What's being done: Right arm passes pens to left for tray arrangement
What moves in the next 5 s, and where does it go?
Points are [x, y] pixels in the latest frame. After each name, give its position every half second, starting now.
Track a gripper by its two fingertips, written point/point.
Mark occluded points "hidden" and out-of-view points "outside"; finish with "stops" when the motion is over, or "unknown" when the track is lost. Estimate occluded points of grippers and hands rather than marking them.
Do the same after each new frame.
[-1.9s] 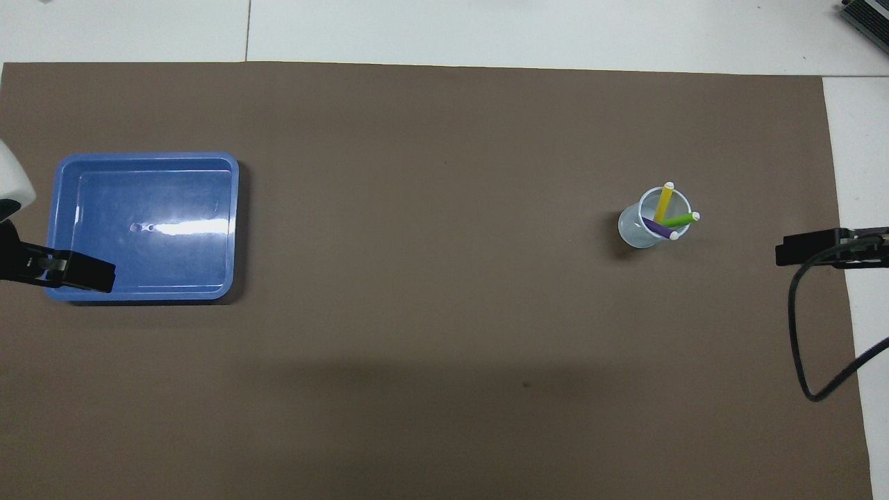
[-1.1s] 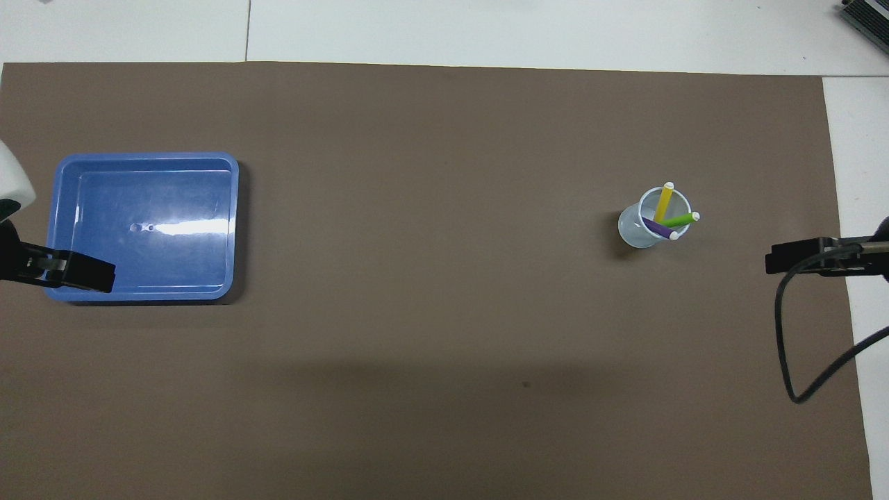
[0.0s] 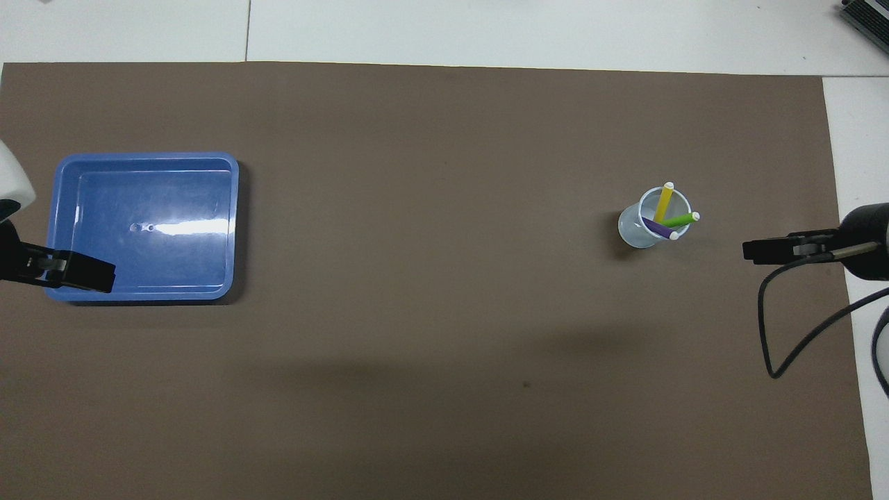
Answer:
robot's left gripper: [103, 281]/[18, 271] [103, 281]/[18, 271] [103, 281]/[18, 271] [103, 281]/[18, 271] [103, 281]/[18, 271] [101, 281]/[15, 271] [98, 261]/[11, 250] [119, 237]/[39, 242] [144, 222]/[69, 226] [162, 212]/[93, 216] [197, 215]/[130, 214]
robot's right gripper: [801, 246]/[746, 252] [763, 227]/[716, 245] [741, 230]/[700, 247] [712, 218]/[676, 235] [699, 217]/[667, 231] [680, 218]/[650, 228] [673, 224]/[648, 232] [669, 229]/[648, 236] [666, 232]/[652, 237] [664, 233]/[655, 236] [670, 231]/[661, 234]

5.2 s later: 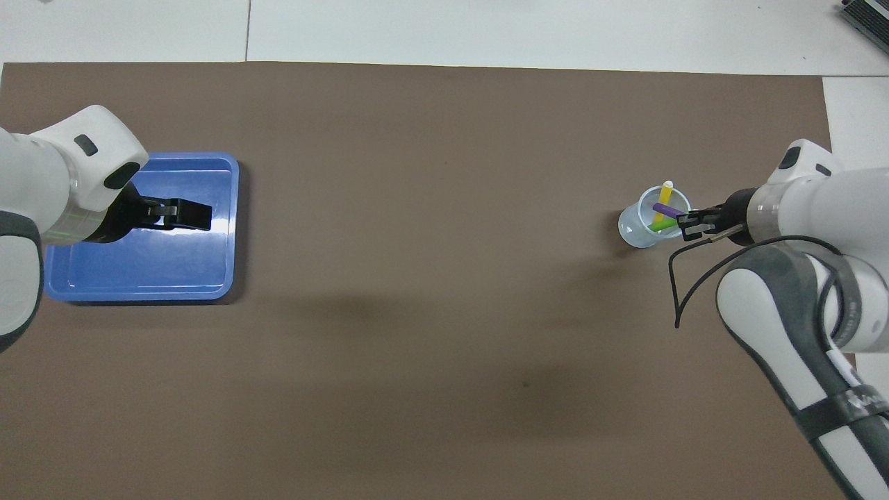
purple pen: [667, 211] [690, 213] [692, 219] [648, 223] [564, 230] [508, 231] [487, 217] [462, 212] [431, 206] [417, 211] [408, 214]
robot's left gripper: [204, 220]/[137, 218] [216, 222]/[149, 217] [247, 224]/[180, 212] [245, 215]/[185, 224] [293, 205]/[251, 250] [305, 204]/[271, 262] [347, 201]/[334, 272] [388, 181]/[390, 257] [419, 177]/[428, 248] [421, 190]/[427, 234] [409, 194]/[414, 221]
robot's right gripper: [685, 220]/[676, 223] [717, 219]/[707, 222] [735, 222]/[724, 224] [678, 234]/[667, 232] [594, 235]/[584, 227] [528, 240]/[521, 228] [506, 224]/[502, 210] [478, 218]/[476, 203] [446, 211]/[445, 196] [427, 219]/[427, 204] [422, 220]/[421, 205]

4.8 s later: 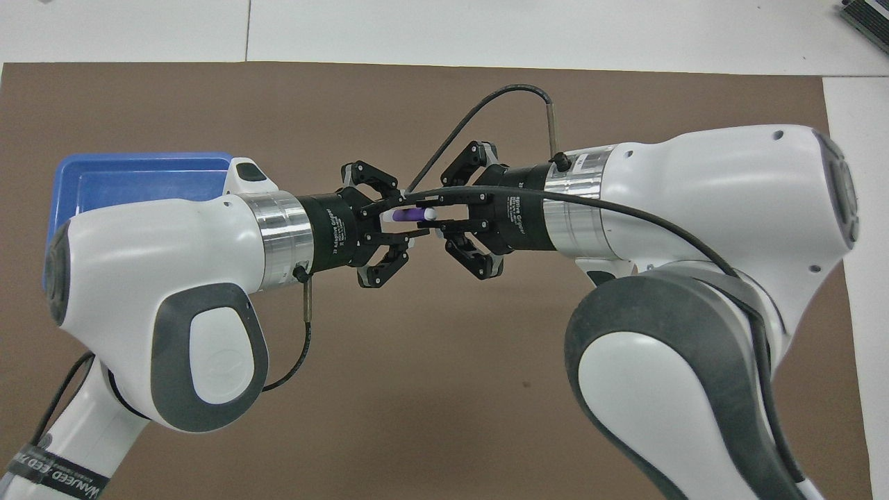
purple pen: [408, 215] [408, 213] [410, 212] [372, 231] [332, 250] [283, 271] [207, 277] [154, 245] [126, 227] [103, 219] [81, 211]
robot's left gripper: [418, 198]/[422, 227] [407, 194]/[412, 219] [410, 201]/[412, 214] [392, 214]/[392, 226] [334, 231]/[331, 242] [292, 252]/[285, 258] [235, 270]/[227, 272] [157, 233]/[148, 235] [128, 207]/[119, 208] [112, 204]/[103, 205] [89, 203]/[79, 203]
robot's right gripper: [422, 221]/[421, 206] [422, 220]/[421, 205] [422, 218]/[422, 203] [424, 240]/[421, 186] [448, 266]/[430, 190] [500, 290]/[454, 236] [604, 258]/[544, 227] [724, 220]/[669, 210] [783, 214]/[743, 224] [760, 197]/[726, 216] [731, 192]/[701, 206]

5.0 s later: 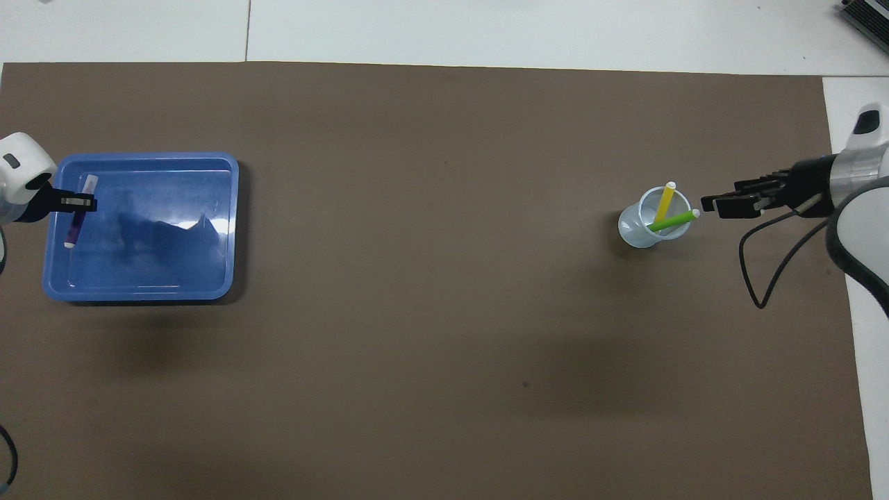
purple pen: [81, 211] [86, 213] [87, 211] [91, 215] [91, 221] [95, 223] stops
robot's left gripper: [89, 204]/[80, 203] [85, 206]/[75, 206] [96, 202]/[86, 201] [99, 206]/[90, 206] [100, 213]/[91, 212] [98, 214]/[86, 213] [108, 214]/[72, 212] [112, 220]/[62, 217] [119, 205]/[64, 203] [134, 208]/[73, 208] [138, 211]/[79, 210]
robot's right gripper: [731, 192]/[701, 206] [715, 192]/[685, 206] [714, 192]/[684, 205] [703, 205]/[677, 215] [700, 207]/[681, 215] [696, 212]/[679, 217] [692, 213]/[678, 218] [689, 213]/[681, 216] [689, 212]/[681, 215] [693, 210]/[685, 212] [707, 209]/[698, 212]

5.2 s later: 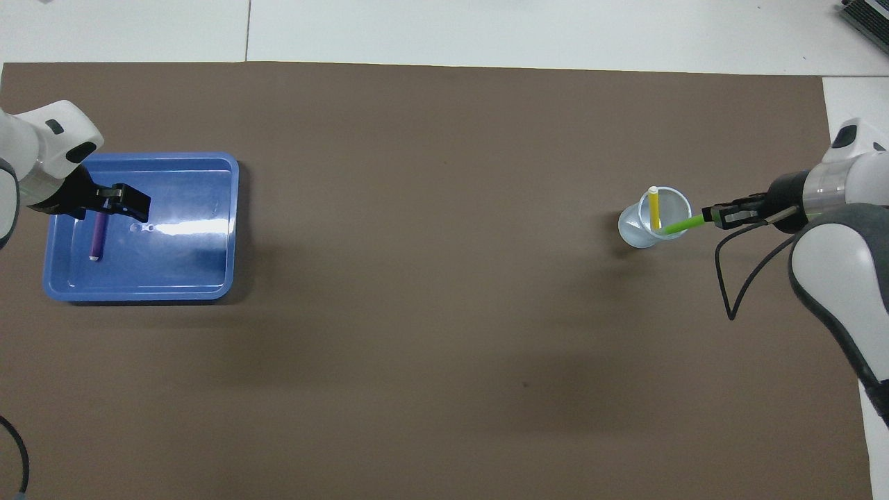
green pen: [683, 225] [701, 228] [681, 241] [614, 251] [538, 248] [471, 238] [438, 247] [432, 252] [428, 255] stops
robot's left gripper: [141, 214]/[82, 212] [171, 214]/[118, 224] [203, 212]/[154, 237] [248, 207]/[212, 251] [292, 203]/[266, 259] [322, 189]/[302, 247] [394, 175]/[384, 236] [425, 188]/[415, 248] [426, 214]/[414, 266] [429, 239]/[421, 269] [428, 249]/[422, 269]
robot's right gripper: [711, 213]/[702, 216] [732, 213]/[722, 215] [726, 232]/[714, 231] [642, 248]/[630, 243] [567, 251]/[558, 240] [503, 246]/[497, 233] [468, 259]/[464, 244] [461, 263]/[457, 249] [458, 265]/[454, 251] stops

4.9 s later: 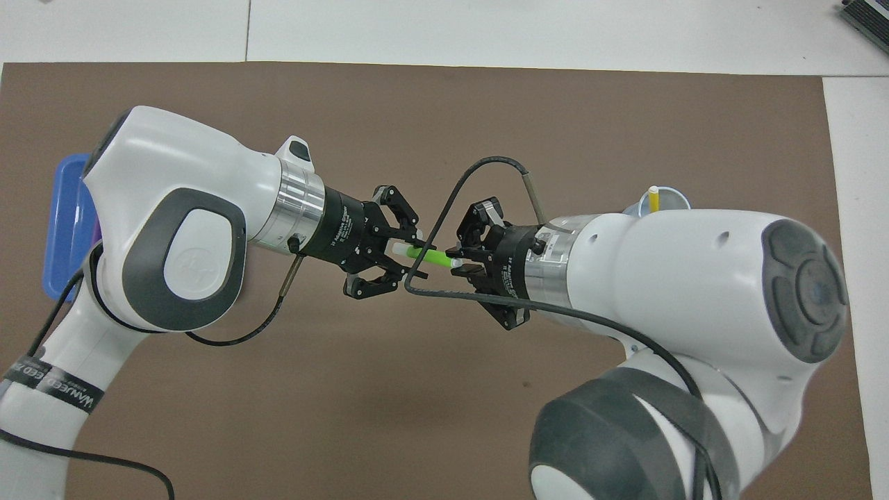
green pen: [426, 256] [424, 258] [402, 257] [367, 263] [322, 270] [272, 263] [221, 252] [178, 236] [158, 217] [154, 209] [150, 206]
robot's left gripper: [429, 247]/[422, 272] [426, 252]/[423, 264] [418, 246]/[415, 259] [371, 257]/[365, 267] [326, 255]/[318, 263] [279, 250]/[270, 256] [228, 237]/[218, 241] [187, 224]/[177, 225] [167, 208]/[157, 208] [163, 200]/[154, 201] [158, 197]/[148, 197]
robot's right gripper: [456, 267]/[452, 253] [454, 268]/[449, 254] [464, 288]/[445, 234] [487, 303]/[451, 240] [573, 289]/[515, 257] [657, 244]/[596, 242] [686, 208]/[630, 225] [683, 189]/[638, 213] [703, 183]/[664, 206] [697, 170]/[656, 186] [668, 169]/[630, 181]

